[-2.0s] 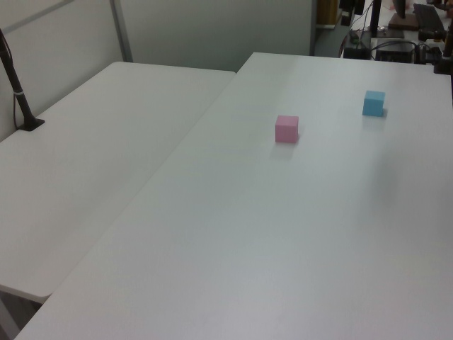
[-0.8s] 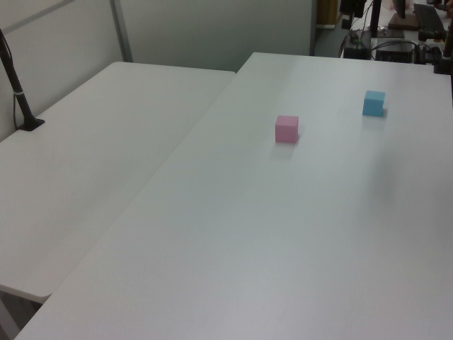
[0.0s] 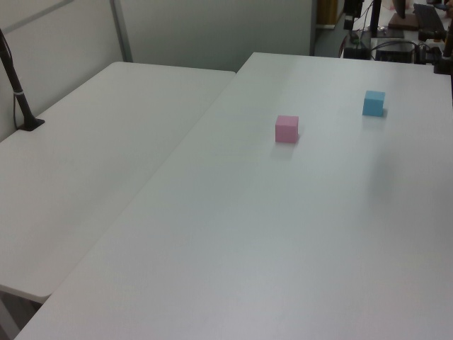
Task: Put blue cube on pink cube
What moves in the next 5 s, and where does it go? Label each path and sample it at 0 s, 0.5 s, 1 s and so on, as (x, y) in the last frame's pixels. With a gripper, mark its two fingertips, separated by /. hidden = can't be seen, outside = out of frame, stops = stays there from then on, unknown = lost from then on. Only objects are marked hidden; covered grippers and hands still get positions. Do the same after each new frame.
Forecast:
gripper: (355, 19)/(347, 30) (355, 19)/(347, 31) (357, 21)/(350, 33) (358, 22)/(351, 34) (358, 24)/(351, 36) (375, 24)/(370, 37) (393, 38)/(389, 50) (394, 69)/(389, 81) (393, 80)/(389, 92) (387, 88)/(382, 99) (379, 93)/(375, 103)

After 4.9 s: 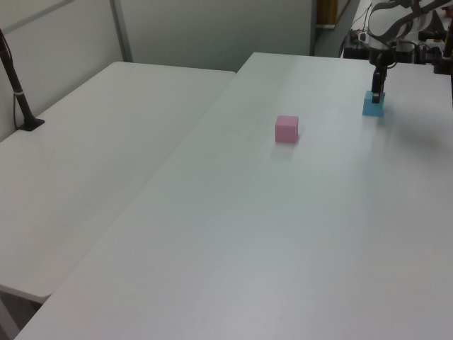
blue cube: (374, 103) (373, 105) (377, 87) (376, 68) (364, 56) (339, 64) (309, 86) (292, 103) (287, 110) stops
gripper: (381, 92)/(376, 103) (373, 101)/(371, 109) (376, 90)/(373, 97) (377, 63)/(375, 69) (364, 52)/(361, 58) (341, 55)/(335, 61) (312, 82)/(306, 88) (294, 99)/(288, 106) (289, 104)/(283, 112) stops

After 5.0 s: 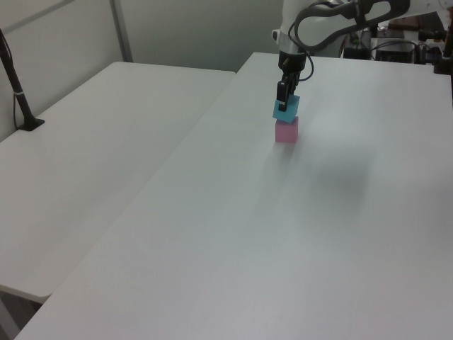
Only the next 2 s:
gripper: (289, 103)/(283, 111) (289, 103)/(283, 112) (292, 99)/(283, 113) (299, 84)/(289, 97) (339, 34)/(326, 45)

